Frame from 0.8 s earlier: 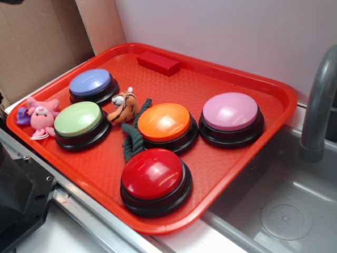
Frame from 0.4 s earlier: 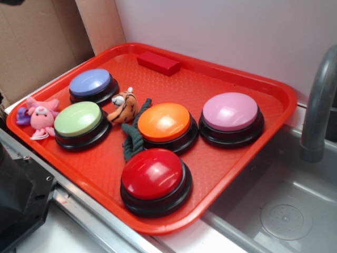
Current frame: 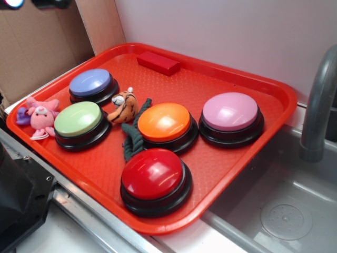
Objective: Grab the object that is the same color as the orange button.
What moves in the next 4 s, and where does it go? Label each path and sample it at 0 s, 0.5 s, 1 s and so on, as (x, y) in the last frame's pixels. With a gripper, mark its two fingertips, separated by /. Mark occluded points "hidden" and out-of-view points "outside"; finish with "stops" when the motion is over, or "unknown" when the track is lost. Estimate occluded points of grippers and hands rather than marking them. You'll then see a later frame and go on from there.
orange tiger plush toy: (124, 108) (124, 108) (124, 108) (124, 108) (124, 108) (123, 110) (121, 109) (119, 85) (122, 46)
robot's right gripper: (19, 11)/(56, 10) (69, 45)/(112, 39) (95, 75)/(136, 72) (104, 92)/(141, 90) (105, 100)/(142, 98) (113, 102)/(134, 101) (115, 102)/(132, 101) (115, 72)/(129, 71) (126, 32)/(138, 33)

